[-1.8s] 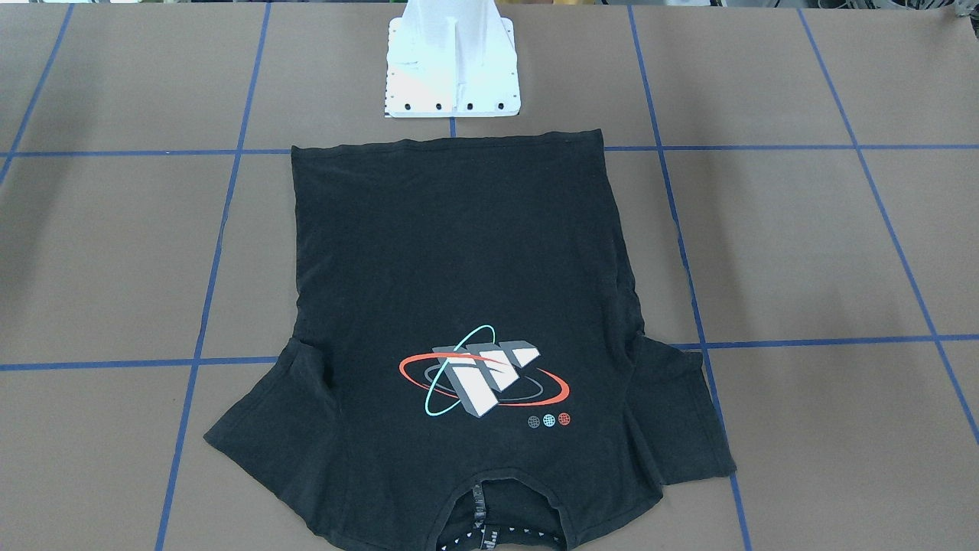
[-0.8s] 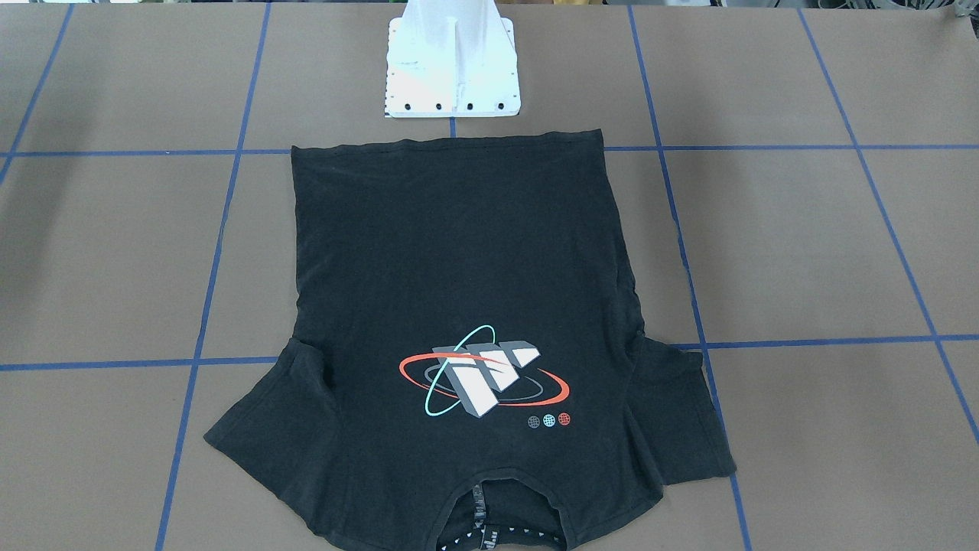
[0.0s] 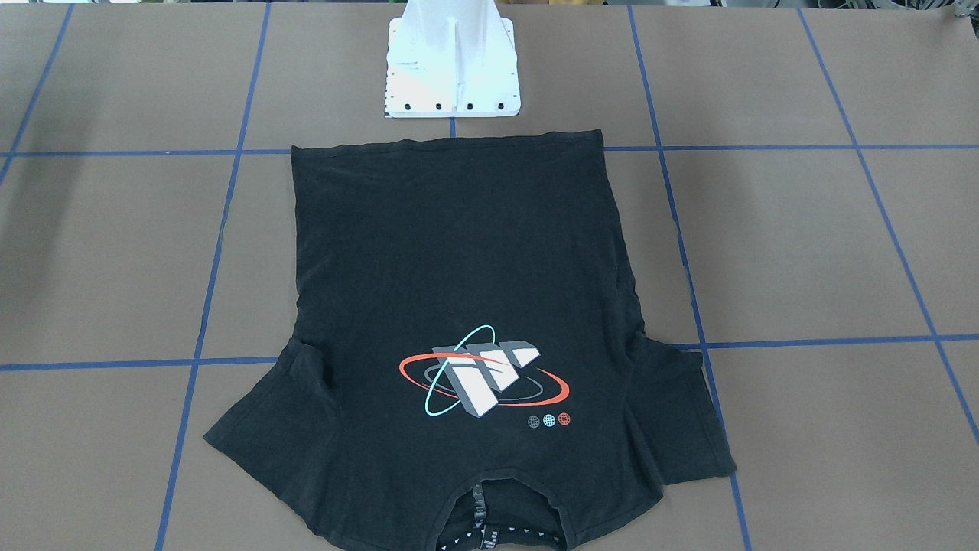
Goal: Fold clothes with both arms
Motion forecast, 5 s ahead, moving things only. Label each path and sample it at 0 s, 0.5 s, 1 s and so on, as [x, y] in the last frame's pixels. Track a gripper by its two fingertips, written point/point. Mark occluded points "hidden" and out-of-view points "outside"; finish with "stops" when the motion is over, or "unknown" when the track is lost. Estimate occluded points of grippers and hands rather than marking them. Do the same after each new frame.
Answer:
robot's left gripper: outside outside outside/[909, 268] [950, 311]/[876, 270] [947, 311]/[875, 271] [947, 315]/[875, 275] stops
robot's right gripper: outside outside outside [74, 361]/outside [211, 422]/[150, 428] [237, 426]/[185, 430] [245, 433]/[206, 436] [229, 437]/[216, 439] [223, 437]/[221, 438] [235, 437]/[235, 437] [298, 442]/[298, 442]

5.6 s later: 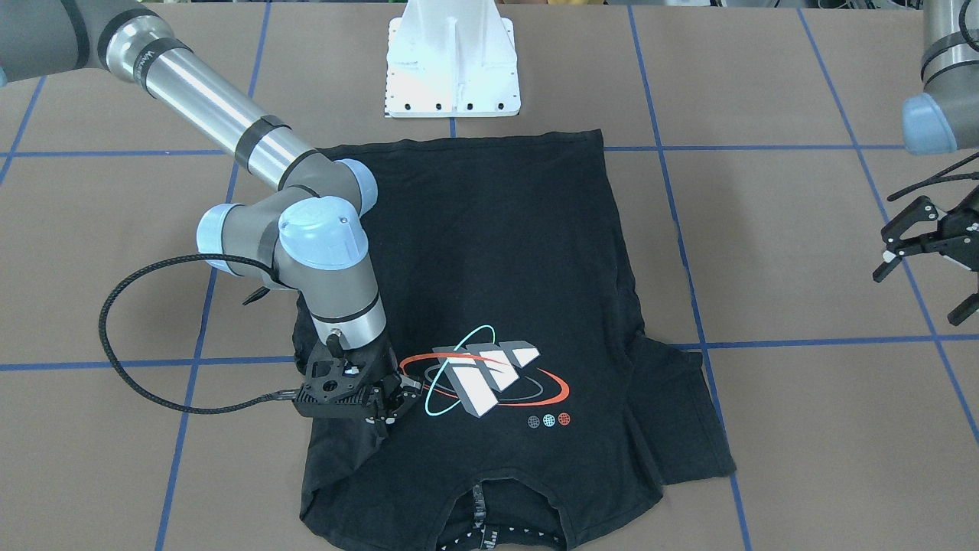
robot's left gripper: [948, 320]/[877, 281] [948, 321]/[877, 282] [917, 359]/[847, 318] [832, 418]/[761, 384] [788, 468]/[722, 441] [768, 478]/[708, 463] [748, 476]/[705, 470] [749, 476]/[711, 471] [747, 476]/[715, 472] [738, 476]/[723, 474] [730, 477]/[730, 477]
robot's right gripper: [385, 433]/[385, 433] [405, 428]/[392, 427] [409, 424]/[353, 420] [317, 432]/[251, 433] [177, 387]/[109, 398] [140, 365]/[71, 377] stops

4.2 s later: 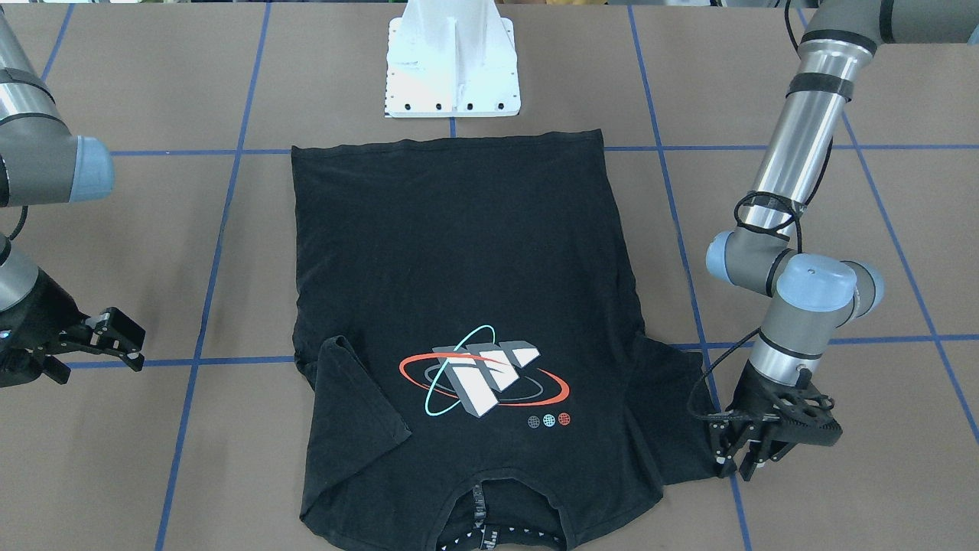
robot's left gripper: [745, 476]/[717, 473] [732, 476]/[729, 475] [724, 478]/[724, 478] [703, 469]/[703, 469] [710, 430]/[710, 430] [666, 411]/[666, 411] [570, 424]/[570, 424] [553, 433]/[552, 433] [572, 415]/[524, 408] [602, 335]/[545, 314] [659, 264]/[609, 243]
robot's right gripper: [140, 366]/[72, 378] [140, 366]/[72, 378] [140, 366]/[72, 378] [141, 366]/[72, 378] [141, 367]/[72, 378] [141, 367]/[72, 378] [140, 367]/[71, 378] [140, 367]/[71, 378] [143, 366]/[75, 377] [177, 339]/[113, 347] [254, 253]/[197, 259]

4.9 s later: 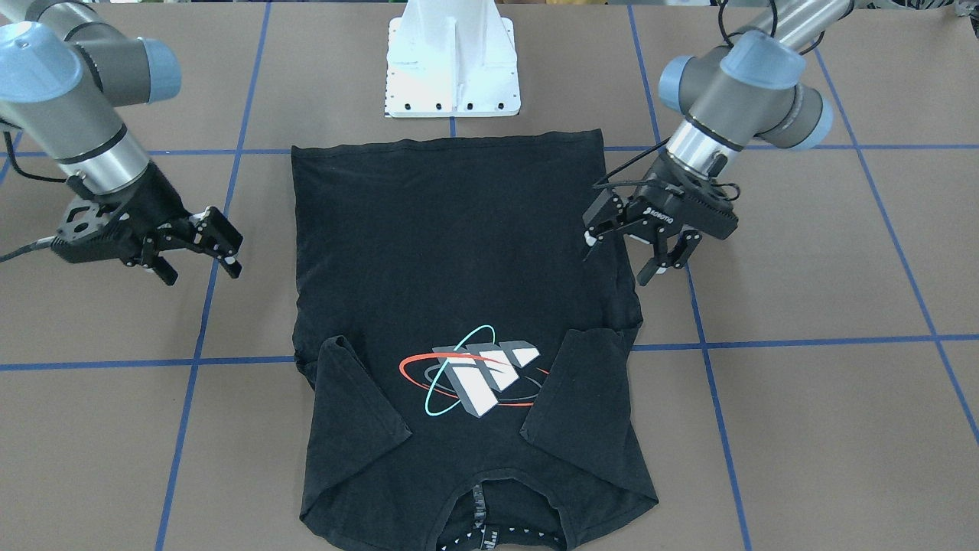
robot's left gripper: [641, 280]/[590, 258] [681, 210]/[635, 195] [650, 156]/[609, 146] [630, 129]/[593, 122] [609, 129]/[581, 124] [606, 131]/[582, 127] [603, 133]/[586, 130] [604, 136]/[590, 134] [604, 138]/[593, 136] stops
robot's right gripper: [239, 273]/[180, 280] [290, 185]/[238, 191] [300, 135]/[250, 141] [308, 123]/[259, 130] stops

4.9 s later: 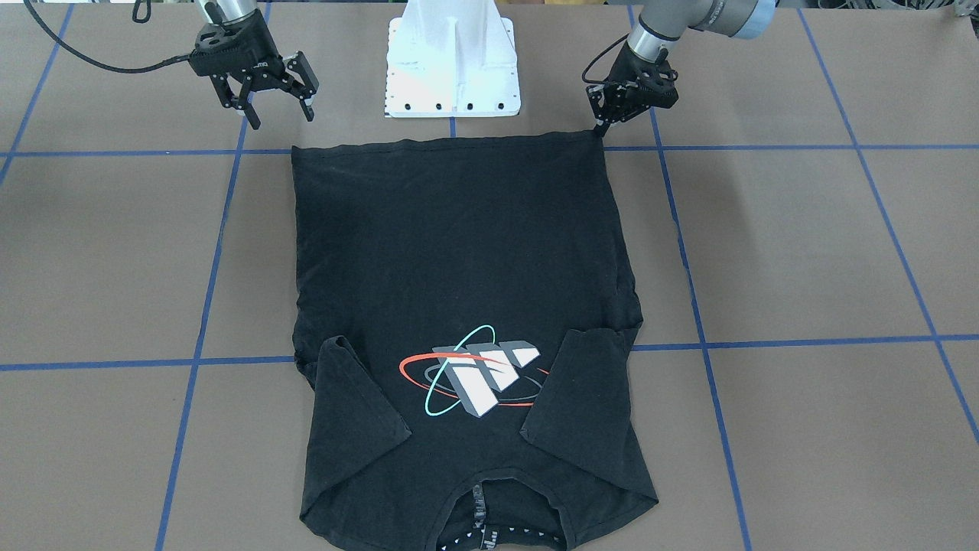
black printed T-shirt: [468, 349] [468, 349] [468, 349] [468, 349] [468, 349] [468, 349] [468, 349] [468, 349] [468, 349] [466, 319] [461, 264]
robot's left gripper: [598, 137]/[598, 137] [596, 135]/[595, 135] [591, 130]/[591, 130] [590, 129]/[590, 129] [590, 129]/[589, 129] [590, 129]/[589, 129] [589, 129]/[589, 128] [589, 128]/[589, 128] [590, 128]/[589, 128] [590, 119]/[590, 119] [603, 69]/[603, 69]
robot's right gripper: [310, 121]/[261, 128] [310, 122]/[260, 126] [310, 128]/[264, 130] [316, 139]/[279, 141] [308, 147]/[282, 148] [304, 152]/[282, 153] [302, 153]/[288, 153] [303, 155]/[291, 155] [299, 158]/[294, 158] [301, 151]/[300, 151] [301, 100]/[300, 100]

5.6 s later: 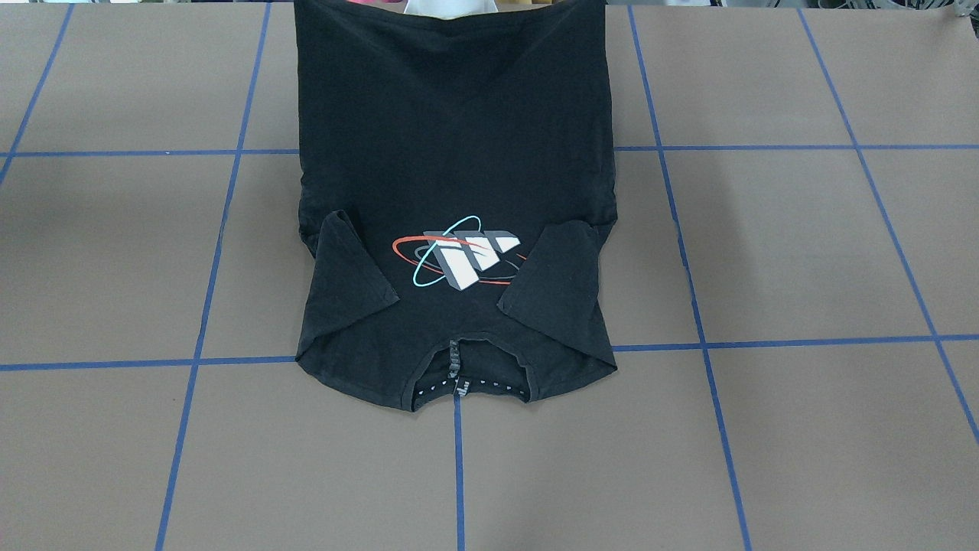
black printed T-shirt: [456, 201] [455, 226] [455, 251] [455, 272] [459, 280] [462, 288] [466, 295] [471, 305] [478, 316] [481, 325] [482, 331]
robot's left gripper: outside [607, 23]/[607, 23] [619, 136]/[618, 136] [625, 218]/[625, 218] [631, 274]/[630, 274] [634, 315]/[634, 315] [636, 354]/[635, 354] [660, 372]/[660, 372] [683, 386]/[682, 386] [693, 392]/[692, 391] [696, 395]/[693, 395]
robot's right gripper: outside [288, 10]/[287, 10] [304, 80]/[303, 80] [308, 146]/[307, 146] [317, 223]/[316, 223] [312, 301]/[311, 301] [307, 372]/[306, 372] [297, 385]/[296, 385] [293, 386]/[292, 385] [285, 386]/[284, 386] [284, 384]/[283, 384]

